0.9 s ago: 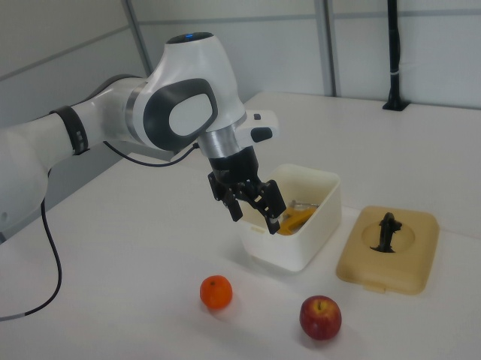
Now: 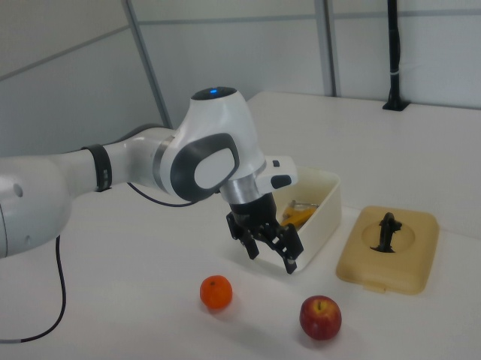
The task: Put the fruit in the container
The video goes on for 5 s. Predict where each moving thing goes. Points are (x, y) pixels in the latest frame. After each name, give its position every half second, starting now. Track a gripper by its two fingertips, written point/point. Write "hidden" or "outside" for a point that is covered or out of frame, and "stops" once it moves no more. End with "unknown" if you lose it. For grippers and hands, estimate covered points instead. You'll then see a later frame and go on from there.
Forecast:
red apple: (320, 317) (320, 317) (320, 317) (323, 317) (318, 297) (303, 252) (289, 207) (288, 217) (287, 227) (286, 236) (286, 236)
gripper: (291, 269)/(257, 257) (320, 293)/(285, 279) (330, 312)/(295, 300) (336, 327)/(302, 317) (341, 315)/(311, 305) (340, 258)/(313, 243) (294, 222)/(274, 205) (281, 220)/(264, 203) (283, 218)/(264, 200) (247, 231)/(222, 220) (219, 267)/(193, 259)

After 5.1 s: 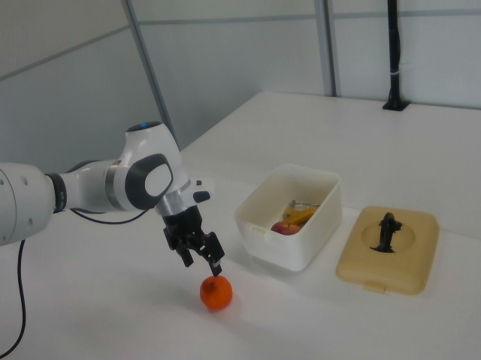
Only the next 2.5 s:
orange: (216, 292) (217, 288) (219, 284) (230, 245) (244, 210) (254, 205)
gripper: (217, 272)/(191, 264) (225, 293)/(199, 287) (229, 294)/(208, 289) (241, 246)/(221, 238) (252, 217)/(233, 205) (267, 213)/(251, 198)

